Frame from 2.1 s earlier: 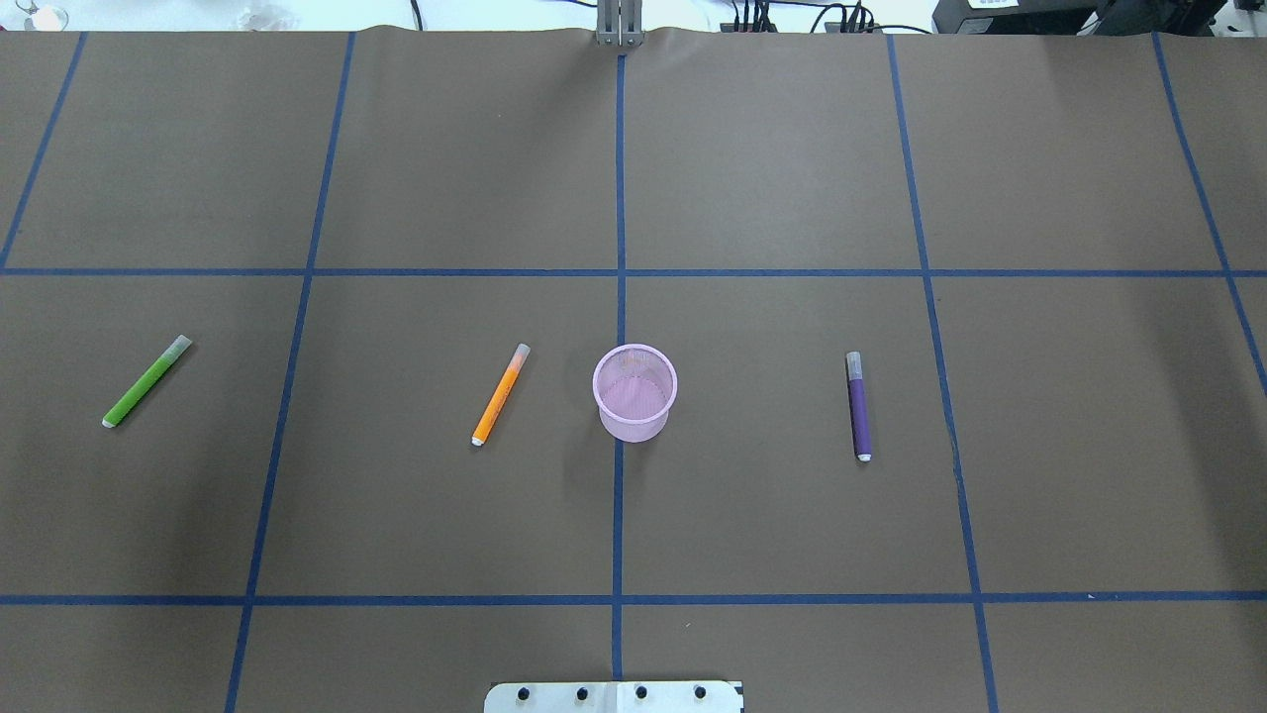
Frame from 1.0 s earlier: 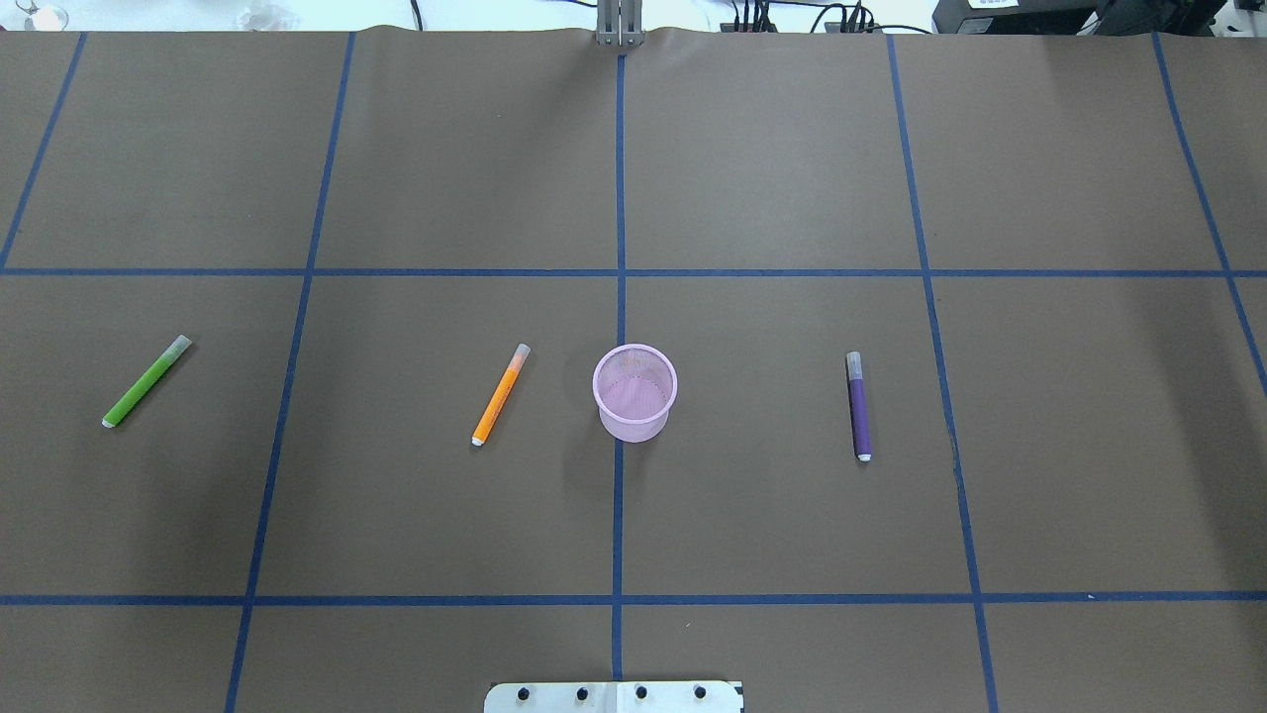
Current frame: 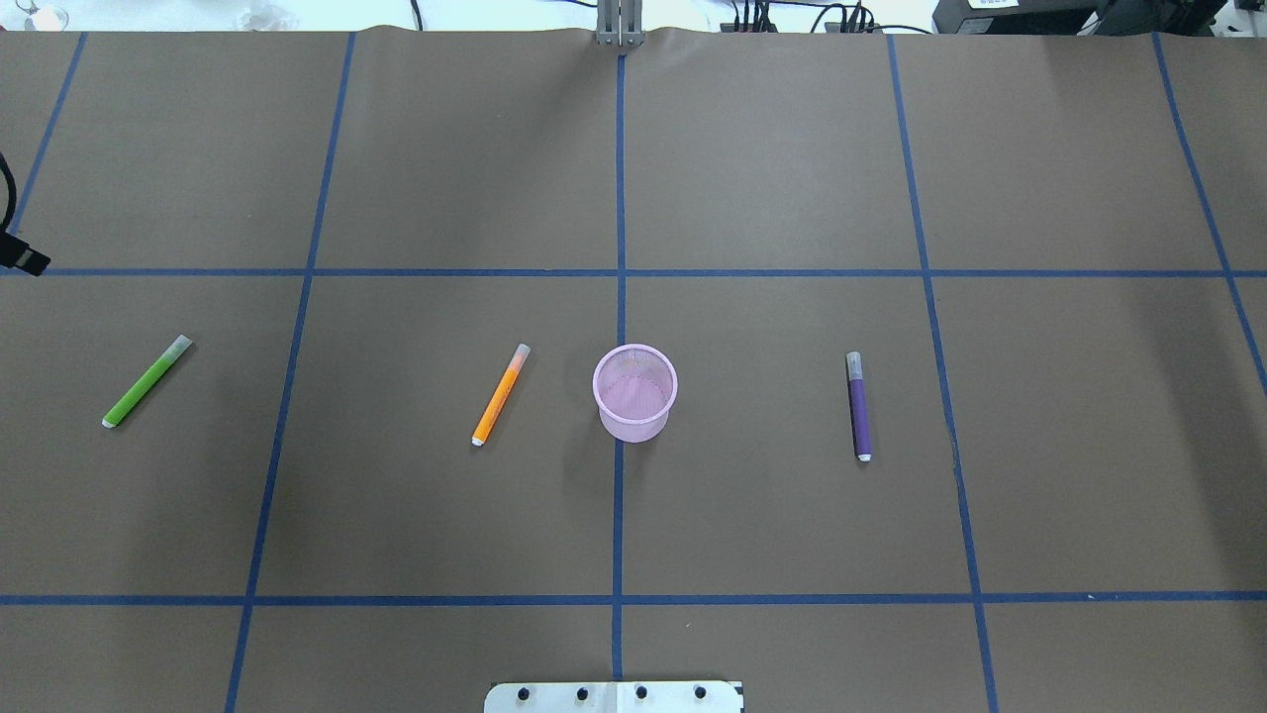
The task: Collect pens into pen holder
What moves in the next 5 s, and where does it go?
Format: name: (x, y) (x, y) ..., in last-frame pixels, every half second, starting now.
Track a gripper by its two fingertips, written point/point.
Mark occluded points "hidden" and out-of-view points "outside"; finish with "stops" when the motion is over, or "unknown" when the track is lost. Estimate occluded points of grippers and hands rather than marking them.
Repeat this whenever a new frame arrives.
green pen: (146, 382) (146, 382) (146, 382) (146, 382) (146, 382) (146, 382) (146, 382) (146, 382) (150, 386) (164, 370) (182, 339)
robot's left gripper: outside/(40, 266) (70, 279)/(131, 306) (122, 307)/(180, 333) (132, 316)/(189, 342) (139, 326)/(192, 351) (144, 335)/(192, 357) (150, 349)/(193, 370) (151, 358)/(187, 376) (163, 369)/(173, 374) (168, 373)/(178, 378) (184, 333)/(194, 337)

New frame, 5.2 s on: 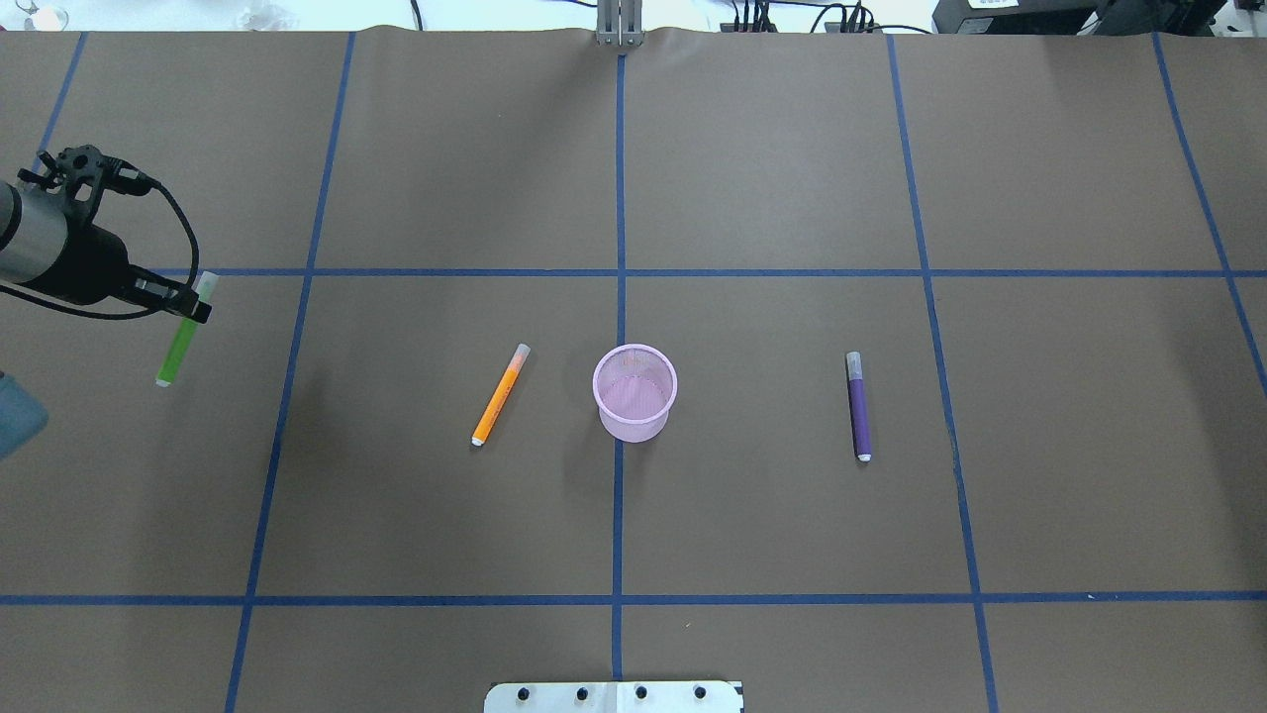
green pen: (188, 329) (232, 252) (270, 192) (295, 187) (301, 187) (304, 189) (308, 190) (311, 188) (323, 184) (413, 206) (550, 278)
robot's left gripper: (197, 312)/(208, 316) (249, 232)/(261, 233) (273, 170)/(287, 171) (298, 165)/(311, 167) (308, 170)/(322, 171) (311, 169)/(324, 171) (311, 169)/(324, 171) (311, 169)/(325, 171) (320, 162)/(333, 164) (419, 184)/(433, 185) (553, 257)/(568, 259)

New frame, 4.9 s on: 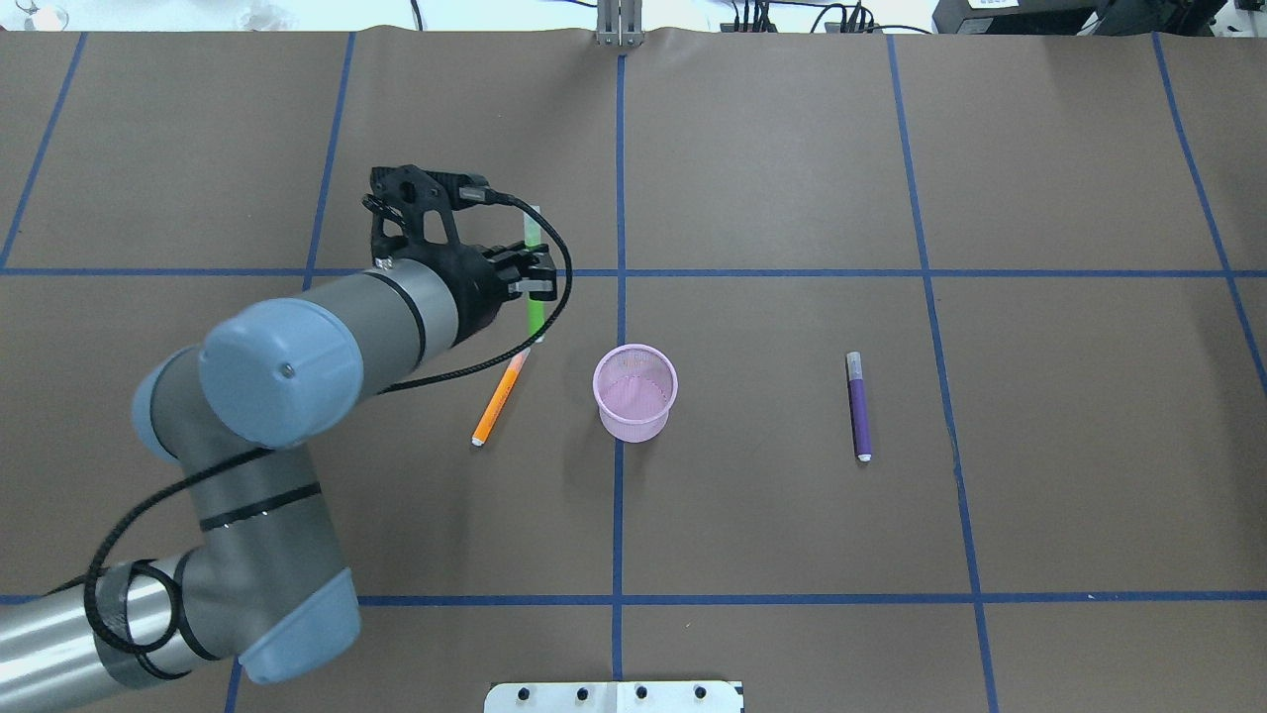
green pen: (535, 275) (609, 289) (630, 297) (642, 343) (639, 363) (635, 381) stops
robot's left gripper: (529, 247)/(544, 248) (609, 269)/(624, 271) (626, 272)/(640, 273) (639, 318)/(653, 321) (649, 338)/(663, 341) (640, 329)/(667, 336) (624, 311)/(673, 322) (567, 275)/(635, 287) (495, 253)/(567, 259) (473, 260)/(545, 270) (475, 283)/(545, 294)

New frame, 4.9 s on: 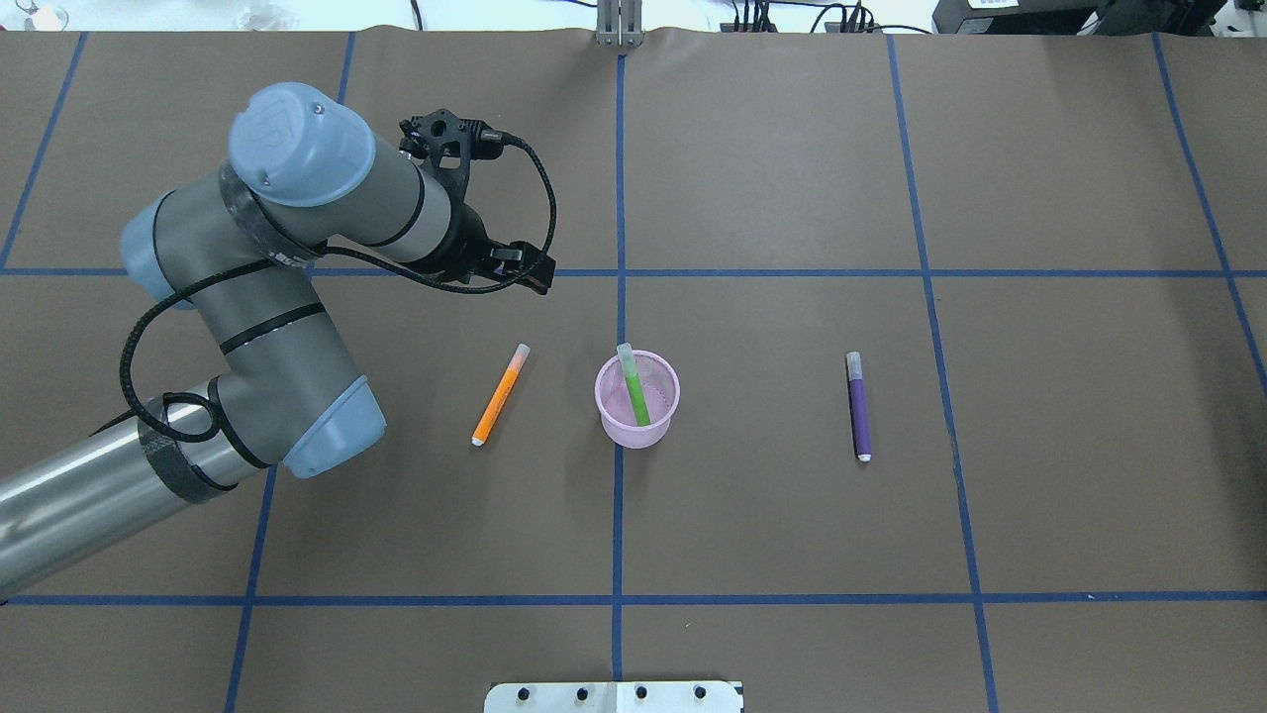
orange pen: (501, 394) (501, 394) (501, 394) (501, 394) (501, 394) (501, 394) (501, 394) (501, 397) (497, 392) (477, 354) (445, 297)
yellow pen: hidden hidden hidden (1202, 135) (1149, 138) (1126, 145) (1123, 146) (1110, 148) (1037, 151) (927, 157) (799, 183)
robot's left gripper: (474, 276)/(545, 287) (485, 317)/(553, 330) (487, 345)/(552, 362) (483, 352)/(546, 369) (486, 357)/(541, 373) (493, 363)/(530, 373) (496, 371)/(529, 381) (502, 377)/(522, 382) (504, 376)/(516, 379) (489, 343)/(501, 347) (450, 274)/(462, 277)
robot's right gripper: outside outside outside (1201, 90)/(1209, 86) (1140, 99)/(1148, 94) (1124, 104)/(1131, 99) (1122, 106)/(1129, 100) (1115, 107)/(1122, 101) (1049, 113)/(1055, 107) (924, 105)/(932, 100) (792, 139)/(801, 134)

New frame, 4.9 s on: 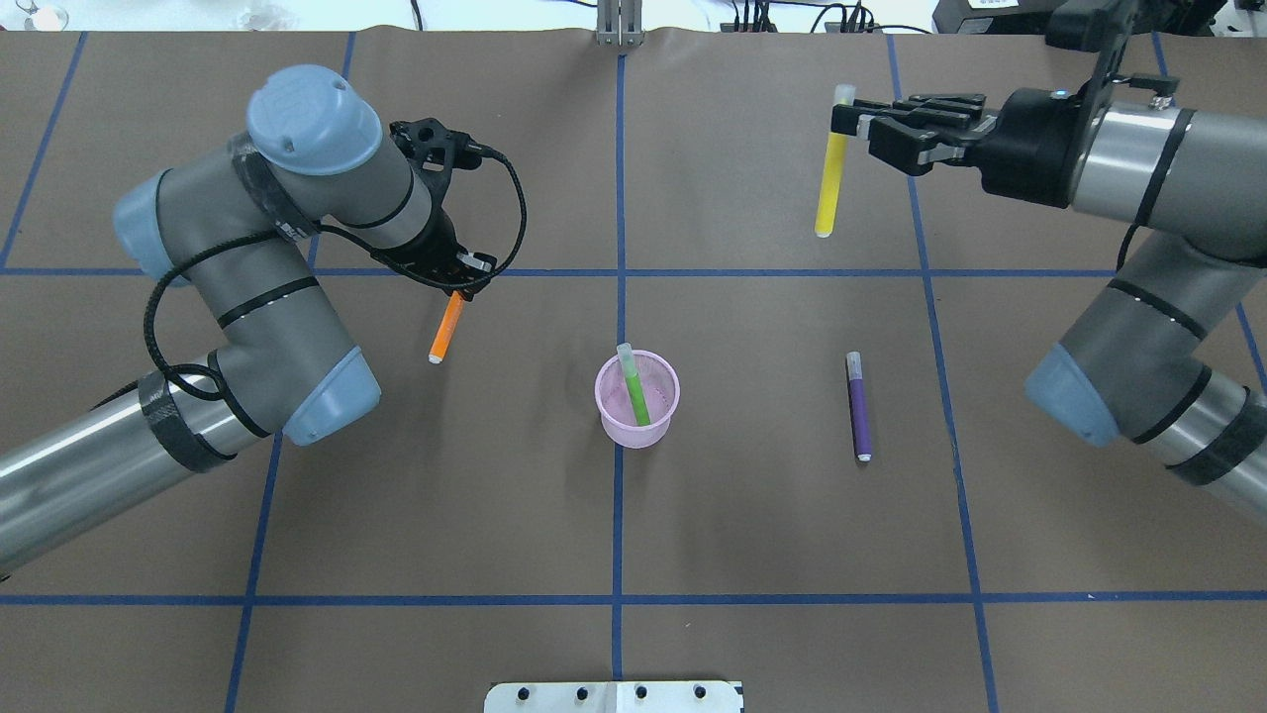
orange pen: (453, 311) (414, 247) (377, 216) (345, 162) (328, 122) (317, 98) (282, 51) (277, 42) (311, 58) (350, 85) (382, 110)
yellow pen: (833, 162) (671, 258) (624, 312) (626, 342) (636, 362) (658, 393) stops
robot's left gripper: (458, 289)/(471, 292) (420, 224)/(433, 227) (384, 191)/(397, 194) (350, 133)/(364, 137) (333, 101)/(348, 105) (319, 71)/(335, 76) (282, 14)/(298, 17) outside (304, 27)/(319, 25) (342, 61)/(356, 59) (369, 85)/(382, 83)
robot's right gripper: (825, 121)/(834, 116) (660, 223)/(671, 217) (609, 279)/(621, 272) (609, 314)/(620, 307) (613, 325)/(624, 318) (595, 336)/(648, 304) (619, 310)/(695, 283) (777, 268)/(857, 267) (850, 294)/(932, 303) (841, 331)/(919, 333) (833, 358)/(908, 355)

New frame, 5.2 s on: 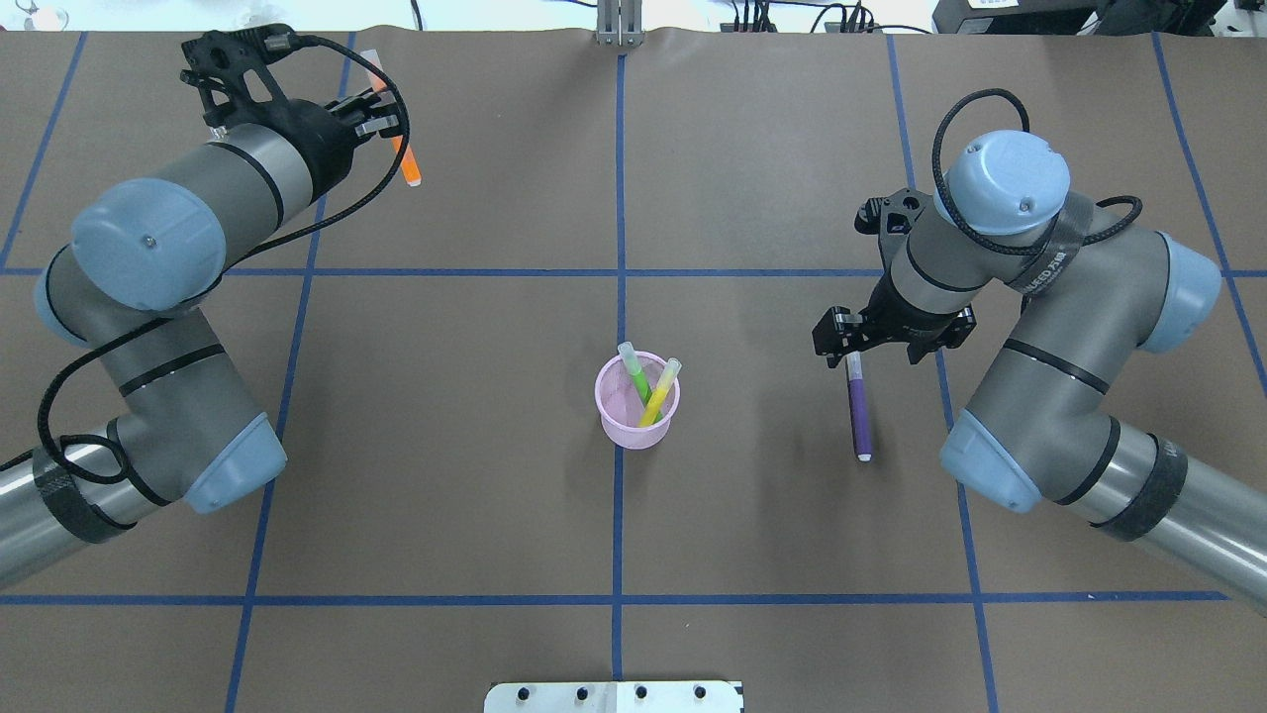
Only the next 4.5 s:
orange pen: (392, 119) (451, 159) (484, 184) (490, 189) (491, 191) (491, 192) (493, 194) (498, 199) (560, 257) (593, 311)
purple pen: (859, 406) (859, 406) (859, 406) (859, 406) (859, 406) (859, 406) (863, 408) (863, 390) (873, 363) (871, 354)
robot's left gripper: (384, 96)/(397, 94) (451, 137)/(464, 136) (477, 161)/(490, 160) (483, 165)/(496, 164) (483, 167)/(497, 166) (483, 168)/(497, 168) (484, 171)/(497, 170) (491, 176)/(504, 175) (557, 233)/(571, 233) (585, 287)/(599, 287)
robot's right gripper: (831, 364)/(905, 360) (825, 371)/(895, 366) (832, 376)/(891, 372) (832, 387)/(884, 383) (834, 394)/(881, 390) (840, 397)/(875, 394) (849, 396)/(862, 395) (849, 376)/(862, 376) (859, 347)/(872, 348) (856, 338)/(869, 338)

